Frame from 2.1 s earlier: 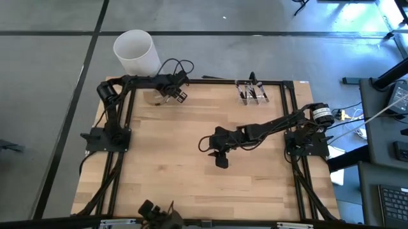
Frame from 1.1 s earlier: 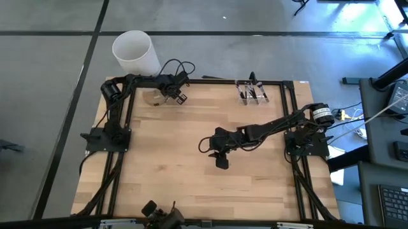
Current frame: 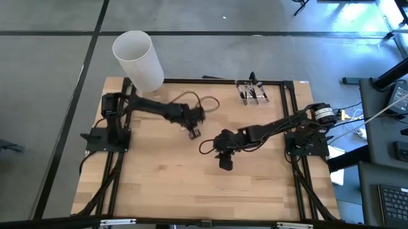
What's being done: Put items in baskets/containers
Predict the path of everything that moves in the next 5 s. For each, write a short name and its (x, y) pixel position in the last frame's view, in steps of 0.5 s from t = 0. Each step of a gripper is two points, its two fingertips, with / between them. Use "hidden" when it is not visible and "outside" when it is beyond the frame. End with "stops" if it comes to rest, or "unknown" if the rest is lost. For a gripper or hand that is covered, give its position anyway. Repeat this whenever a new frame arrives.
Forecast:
black pen: (184, 127) (204, 141) (205, 145) (206, 146) (206, 147) (206, 147) (206, 147) (206, 147) (206, 147) (211, 148) (215, 147)
robot's left gripper: (194, 123)/(194, 123) (203, 141)/(203, 142) (204, 144)/(204, 145) (206, 144)/(207, 147) (195, 129)/(196, 135) (176, 130)/(179, 135) (172, 132)/(175, 136) stops
robot's right gripper: (215, 157)/(216, 152) (218, 159)/(218, 154) (218, 159)/(219, 153) (218, 159)/(219, 153) (214, 150)/(215, 144) (197, 149)/(197, 144) (194, 149)/(194, 143) (196, 149)/(196, 147) (197, 149)/(197, 148) (205, 150)/(205, 148) (207, 148)/(207, 148)

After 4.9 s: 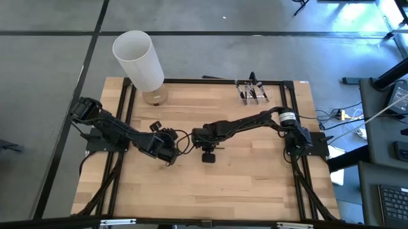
black pen: (214, 148) (222, 143) hidden hidden hidden hidden hidden hidden hidden (251, 94) hidden
robot's right gripper: (207, 148)/(207, 148) (211, 143)/(211, 142) (229, 104)/(229, 103) (248, 83)/(249, 83) (251, 82)/(252, 82) (249, 85)/(250, 84) (247, 86)/(251, 83) (247, 92)/(250, 90) (250, 98)/(250, 98) (251, 101)/(251, 100) (251, 94)/(251, 94)

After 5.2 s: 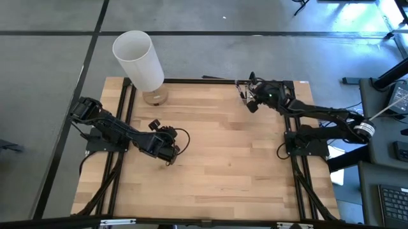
robot's left gripper: (172, 129)/(174, 132) (171, 130)/(174, 133) (172, 128)/(174, 131) (172, 128)/(174, 131) (171, 129)/(174, 132) (171, 129)/(174, 132) (172, 128)/(175, 131) (182, 131)/(184, 134) (208, 124)/(209, 127) (191, 113)/(192, 117) (176, 106)/(177, 110)
robot's right gripper: (252, 91)/(253, 91) (250, 100)/(250, 100) (248, 105)/(248, 104) (246, 102)/(246, 102) (249, 89)/(249, 88) (249, 92)/(249, 92) (242, 102)/(242, 102) (221, 126)/(221, 126) (223, 128)/(223, 127) (230, 126)/(230, 126) (229, 121)/(229, 121)

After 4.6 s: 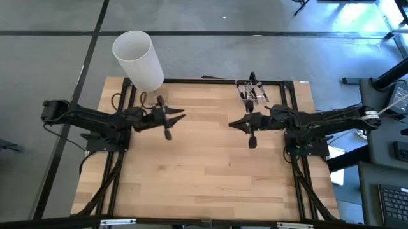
robot's left gripper: (185, 110)/(186, 114) (172, 106)/(173, 110) (169, 106)/(170, 110) (165, 106)/(166, 110) (166, 111)/(166, 114) (166, 113)/(167, 116) (167, 114)/(168, 118) (164, 113)/(165, 117) (161, 114)/(161, 118) stops
robot's right gripper: (229, 124)/(229, 124) (235, 119)/(235, 118) (247, 122)/(247, 122) (253, 126)/(253, 126) (253, 127)/(253, 127) (252, 127)/(252, 127) (249, 129)/(249, 129) (250, 131)/(250, 131) (252, 127)/(251, 127) (257, 128)/(257, 128) (256, 130)/(256, 130)

